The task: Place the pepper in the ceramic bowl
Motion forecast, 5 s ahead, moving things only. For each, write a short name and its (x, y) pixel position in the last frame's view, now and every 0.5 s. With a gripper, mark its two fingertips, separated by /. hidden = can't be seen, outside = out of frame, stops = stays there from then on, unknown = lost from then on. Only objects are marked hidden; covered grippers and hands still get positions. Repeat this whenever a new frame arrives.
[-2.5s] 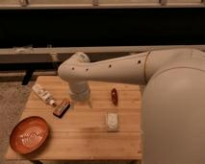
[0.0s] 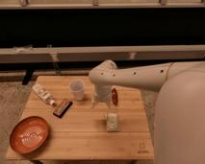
robot's right gripper: (92, 107)/(110, 107) (96, 110)/(113, 111) (98, 113)/(116, 114) (100, 110)/(117, 112) (104, 102)/(120, 103) (106, 96)/(122, 97) (106, 91)/(122, 92) (106, 95)/(122, 96) (110, 97)/(118, 98) (112, 98)/(116, 98) (110, 93)/(125, 96)

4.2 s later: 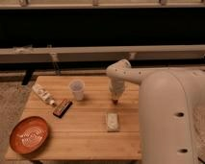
dark red pepper: (115, 97) (114, 97) (114, 97) (114, 97) (114, 97) (113, 96) (112, 95) (105, 95) (95, 95) (86, 95) (76, 96)
robot's right gripper: (112, 98)/(116, 98) (111, 97)/(120, 98) (108, 92)/(126, 95) (106, 93)/(124, 95) (105, 97)/(120, 97) (110, 98)/(115, 98) (110, 97)/(111, 97) (104, 96)/(105, 96) (95, 96)/(97, 96) (86, 96)/(88, 95) (76, 97)/(78, 97)

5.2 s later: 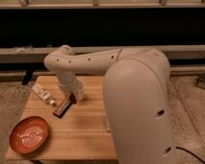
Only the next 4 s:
dark red pepper: (72, 97) (65, 102) (57, 106) (49, 110) (44, 113) (43, 117) (43, 119) (42, 127) (29, 134)
robot's right gripper: (72, 99)/(73, 99) (64, 105)/(66, 104) (55, 109)/(56, 108) (52, 110)/(53, 109) (44, 115)/(47, 113) (41, 122)/(50, 115) (34, 128)/(54, 113) (29, 132)/(57, 111) (29, 131)/(57, 111)

